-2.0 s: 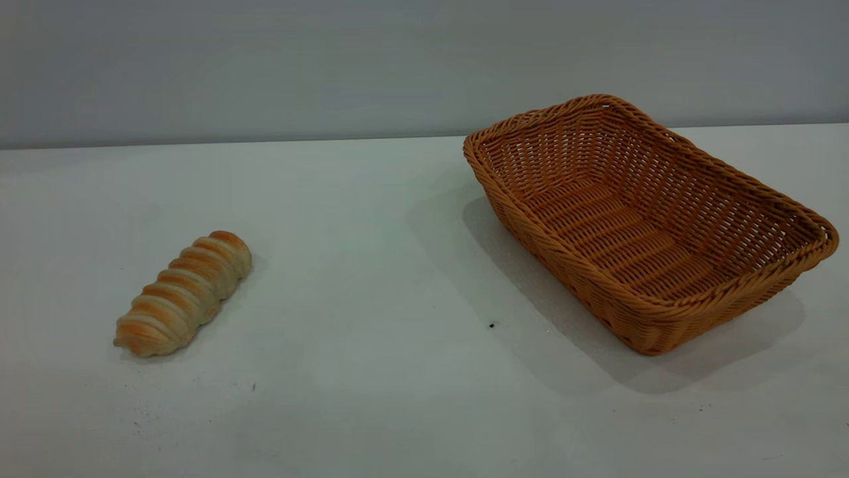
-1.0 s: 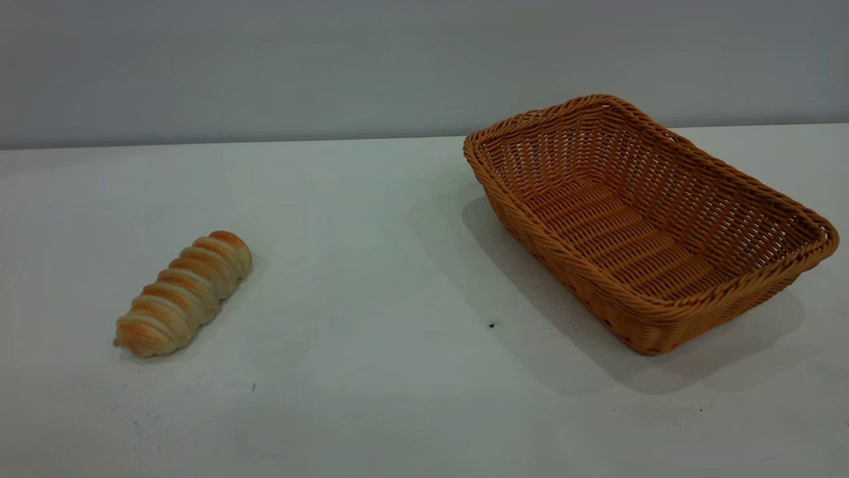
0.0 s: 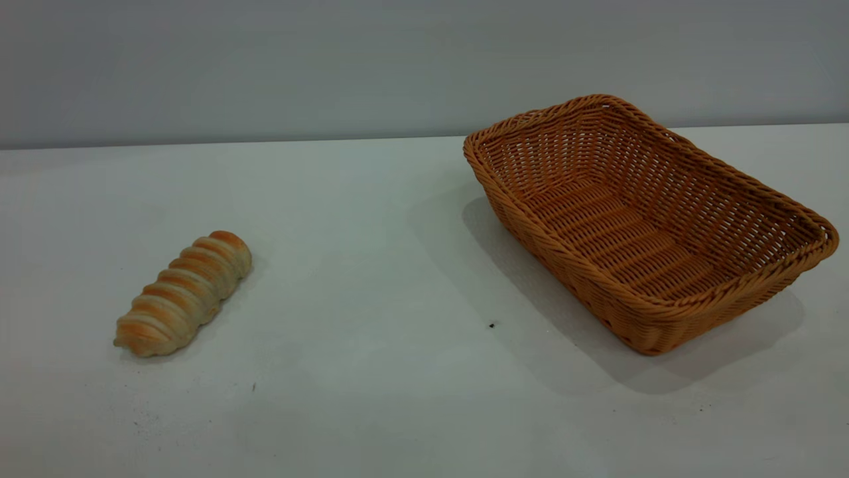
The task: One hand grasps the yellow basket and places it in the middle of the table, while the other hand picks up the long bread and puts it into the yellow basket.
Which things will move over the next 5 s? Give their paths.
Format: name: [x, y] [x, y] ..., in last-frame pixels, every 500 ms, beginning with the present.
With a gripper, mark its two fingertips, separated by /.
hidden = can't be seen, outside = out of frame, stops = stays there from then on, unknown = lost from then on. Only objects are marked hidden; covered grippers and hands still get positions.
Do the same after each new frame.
woven wicker basket: [642, 222] [642, 222] [642, 222] [642, 222] [642, 222] [642, 222] [632, 225] [593, 238] [553, 250] [493, 270] [429, 291]
robot's right gripper: outside outside outside outside [786, 185]/outside [753, 238]/[824, 276] [731, 262]/[795, 297] [735, 281]/[755, 292] [716, 260]/[726, 264] [603, 232]/[612, 235] [571, 254]/[591, 257]

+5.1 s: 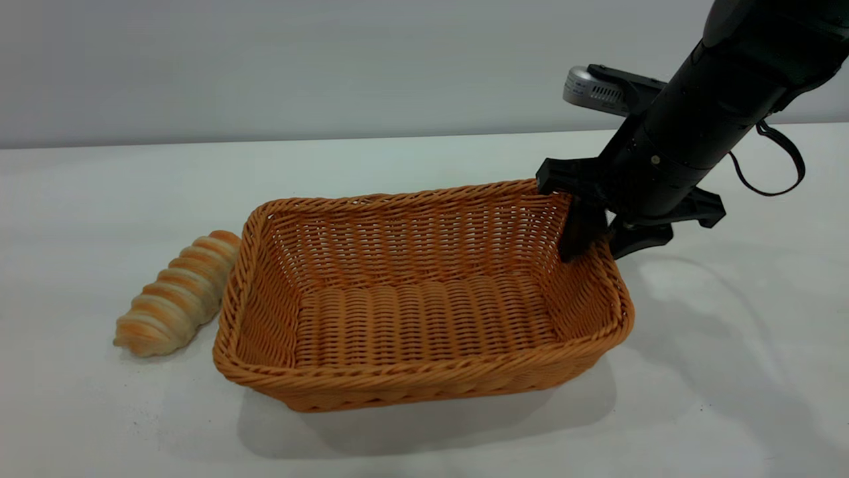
long striped bread: [184, 295] [184, 295] [184, 295] [184, 295] [184, 295] [185, 294] [196, 275] [234, 203] [272, 131] [368, 211] [385, 271]
robot's left gripper: outside outside outside [56, 232]/[110, 241] [133, 267]/[177, 277] [165, 292]/[205, 303] [179, 304]/[186, 307] [130, 171]/[139, 173] [264, 133]/[272, 134] [373, 233]/[379, 236] [376, 226]/[424, 244]
robot's right gripper: [566, 250]/[597, 255] [551, 211]/[612, 214] [573, 78]/[627, 80] [586, 26]/[643, 30] [587, 29]/[643, 31] [588, 35]/[644, 37] [588, 37]/[643, 38] [583, 35]/[638, 37] [573, 29]/[627, 32] stops

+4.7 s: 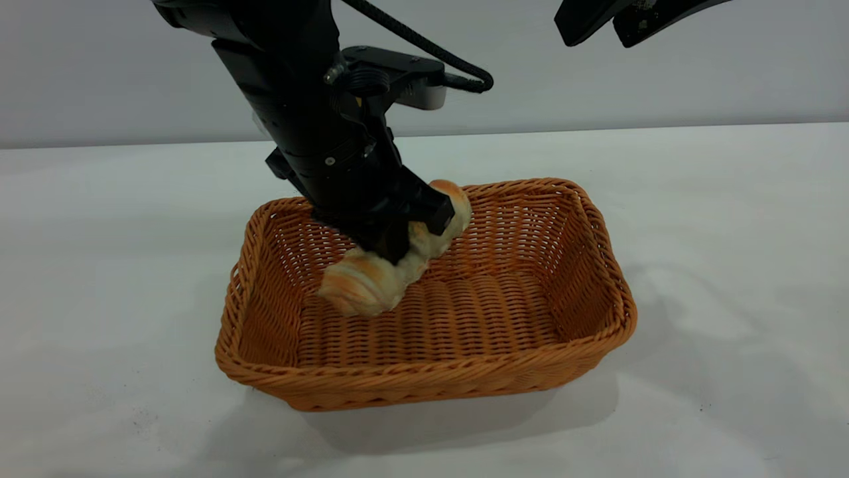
long striped bread: [398, 250] [375, 285] stops
robot's left gripper: [384, 246]/[397, 251] [362, 221]/[414, 248] [277, 56]/[328, 81] outside outside outside outside outside outside outside outside
robot's right gripper: [571, 28]/[624, 31] [574, 34]/[626, 34] outside outside outside outside outside outside outside outside outside

